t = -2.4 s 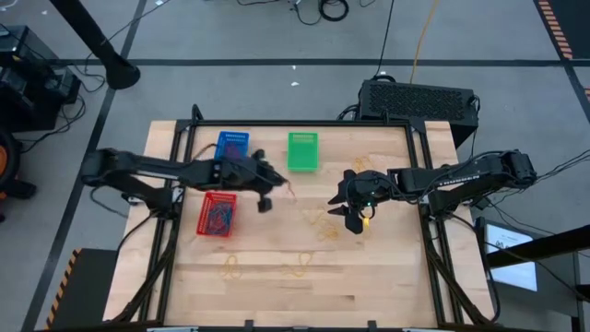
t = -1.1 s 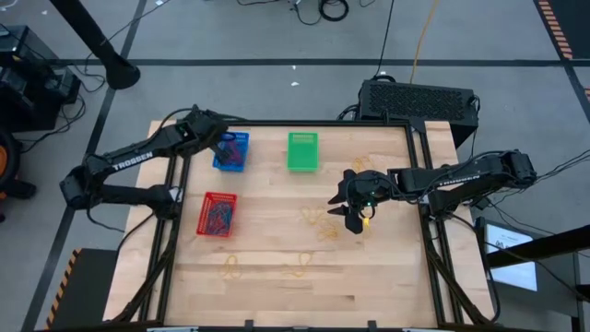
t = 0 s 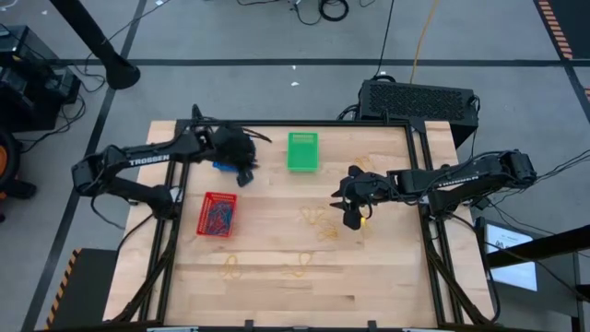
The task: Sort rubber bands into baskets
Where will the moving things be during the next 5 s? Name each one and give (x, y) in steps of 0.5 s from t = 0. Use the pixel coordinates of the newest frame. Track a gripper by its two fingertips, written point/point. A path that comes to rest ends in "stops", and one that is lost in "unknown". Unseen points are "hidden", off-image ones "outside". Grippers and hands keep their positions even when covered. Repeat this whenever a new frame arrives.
yellow rubber band: (327, 231) (327, 231) (327, 231) hidden hidden hidden hidden (305, 145) (305, 153) hidden hidden
robot's left gripper: (256, 161)/(258, 167) (304, 210)/(302, 218) (331, 230)/(329, 238) (333, 234)/(331, 241) (328, 229)/(328, 230) (324, 199)/(324, 199) (305, 153)/(305, 153) (300, 141)/(300, 141) (300, 142)/(301, 145) (315, 156)/(316, 161) (351, 172)/(352, 178)
robot's right gripper: (330, 205)/(331, 197) (337, 212)/(337, 204) (345, 225)/(345, 218) (346, 230)/(346, 222) (346, 230)/(346, 222) (346, 230)/(345, 222) (341, 214)/(341, 206) (340, 210)/(341, 202) (341, 211)/(341, 203) (345, 210)/(345, 202) (351, 206)/(353, 198)

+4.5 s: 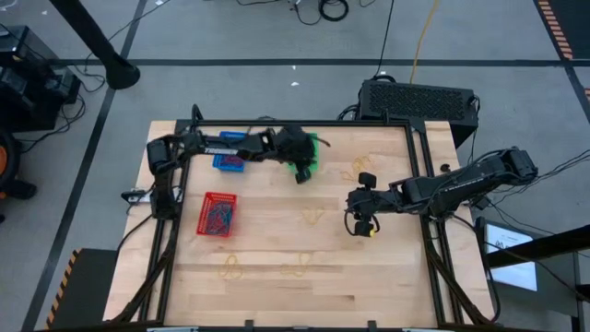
yellow rubber band: (353, 172) (353, 172) (353, 172) (352, 172) (348, 172) hidden (309, 155) stops
robot's left gripper: (315, 156)/(316, 161) (351, 172)/(352, 178) (347, 175)/(348, 181) (342, 182)/(342, 184) (342, 177)/(342, 177) (331, 163)/(331, 163) (307, 145)/(307, 145) (294, 134)/(294, 134) (295, 134)/(295, 136) (287, 138)/(288, 145) (273, 142)/(274, 150)
robot's right gripper: (345, 210)/(345, 202) (351, 206)/(353, 198) (355, 207)/(356, 199) (354, 207)/(355, 199) (352, 207)/(354, 199) (351, 206)/(353, 199) (350, 203)/(352, 196) (341, 195)/(343, 187) (340, 177)/(345, 170) (340, 178)/(345, 171) (339, 183)/(342, 175)

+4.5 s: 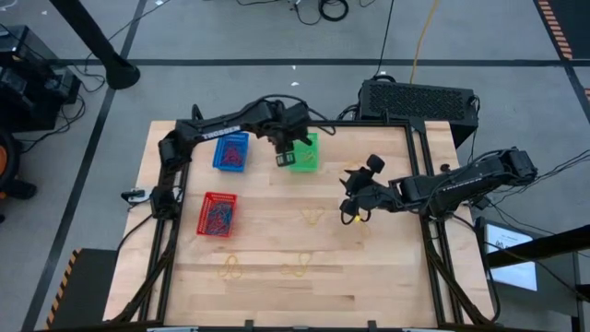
robot's left gripper: (287, 138)/(288, 145) (273, 142)/(274, 150) (281, 146)/(282, 152) (284, 150)/(285, 156) (287, 150)/(287, 156) (280, 152)/(280, 152) (292, 142)/(292, 142) (297, 149)/(297, 152) (291, 148)/(293, 156) (255, 191)/(255, 199) (245, 243)/(243, 251)
robot's right gripper: (340, 178)/(345, 171) (339, 183)/(342, 175) (339, 184)/(342, 176) (339, 181)/(343, 174) (339, 179)/(343, 172) (339, 179)/(343, 172) (339, 179)/(343, 172) (339, 179)/(343, 172) (339, 179)/(343, 172) (336, 183)/(339, 175) (324, 193)/(327, 184)

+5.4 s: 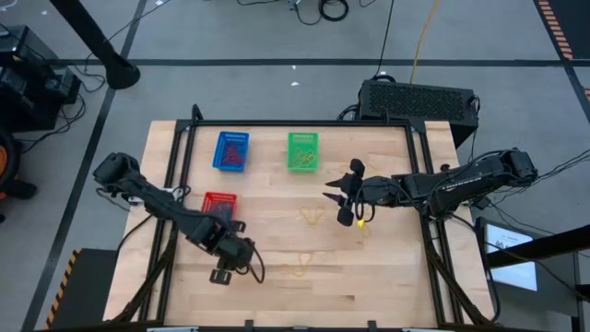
robot's left gripper: (240, 255)/(237, 264) (237, 256)/(234, 264) (237, 253)/(235, 261) (234, 257)/(232, 261) (240, 266)/(240, 266) (271, 234)/(271, 234) (294, 160)/(294, 160) (301, 146)/(301, 146) (296, 146)/(297, 149) (296, 150)/(298, 156) (306, 207)/(305, 214)

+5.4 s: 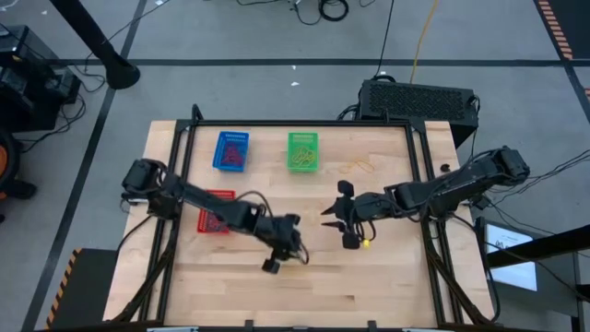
yellow rubber band: (298, 265) hidden hidden hidden hidden hidden (305, 154) stops
robot's left gripper: (302, 250)/(299, 257) (303, 272)/(300, 280) (299, 274)/(298, 280) (296, 270)/(296, 270) (297, 220)/(297, 220) (299, 153)/(299, 153) (305, 143)/(305, 144) (305, 144)/(306, 146) (304, 146)/(307, 151) (306, 178)/(306, 185) (310, 184)/(309, 191)
robot's right gripper: (322, 223)/(321, 214) (321, 237)/(320, 228) (320, 237)/(318, 227) (320, 235)/(318, 226) (323, 235)/(322, 226) (339, 231)/(340, 223) (352, 225)/(354, 217) (353, 220)/(355, 212) (358, 218)/(360, 211) (366, 219)/(367, 211) (364, 217)/(364, 210)

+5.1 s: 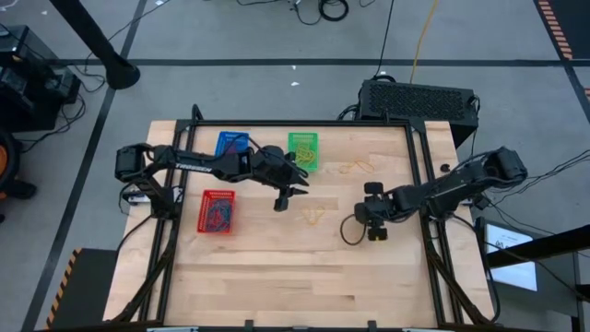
yellow rubber band: hidden hidden hidden (327, 207) (322, 207) (316, 208) (313, 203) (311, 194) (307, 177) (303, 160) (301, 150)
robot's left gripper: (309, 185)/(308, 192) (303, 188)/(302, 195) (300, 188)/(298, 196) (307, 200)/(305, 207) (314, 208)/(313, 214) (317, 208)/(316, 214) (317, 211)/(317, 211) (312, 184)/(312, 184) (301, 143)/(301, 143) (303, 150)/(304, 150) (297, 153)/(300, 156)
robot's right gripper: (363, 217)/(363, 209) (365, 218)/(365, 216) (354, 213)/(354, 213) (327, 202)/(327, 202) (319, 203)/(319, 203) (316, 205)/(316, 205) (316, 205)/(316, 205) (323, 209)/(324, 200) (327, 207)/(327, 198) (325, 201)/(326, 192) (325, 202)/(326, 193)

